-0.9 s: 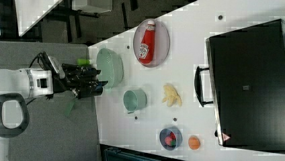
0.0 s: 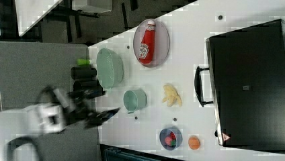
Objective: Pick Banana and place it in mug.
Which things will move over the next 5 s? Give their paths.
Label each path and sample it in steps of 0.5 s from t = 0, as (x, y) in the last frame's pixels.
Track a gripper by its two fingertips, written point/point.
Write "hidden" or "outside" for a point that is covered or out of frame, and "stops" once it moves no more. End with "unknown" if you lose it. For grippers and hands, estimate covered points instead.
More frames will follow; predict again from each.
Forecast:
yellow peeled toy banana: (171, 95) (171, 95) (172, 95) (173, 96) (171, 98) (167, 101) (145, 104) (123, 106) (104, 107) (108, 103) (122, 103)
black robot gripper: (106, 93)/(120, 108) (142, 99)/(151, 106) (171, 103)/(176, 103) (178, 98)/(182, 99) (176, 99)/(179, 100) (171, 101)/(174, 102) (149, 105)/(151, 106) (126, 108)/(129, 109) (108, 110)/(110, 111) (111, 106)/(114, 107) (122, 104)/(125, 107)

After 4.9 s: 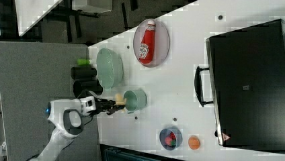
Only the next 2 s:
yellow peeled toy banana: (121, 103) (128, 102) (134, 101) stops
black robot gripper: (122, 105)/(125, 107) (119, 101)/(125, 108) (114, 98)/(123, 109) (96, 94)/(105, 112) (86, 92)/(96, 114)

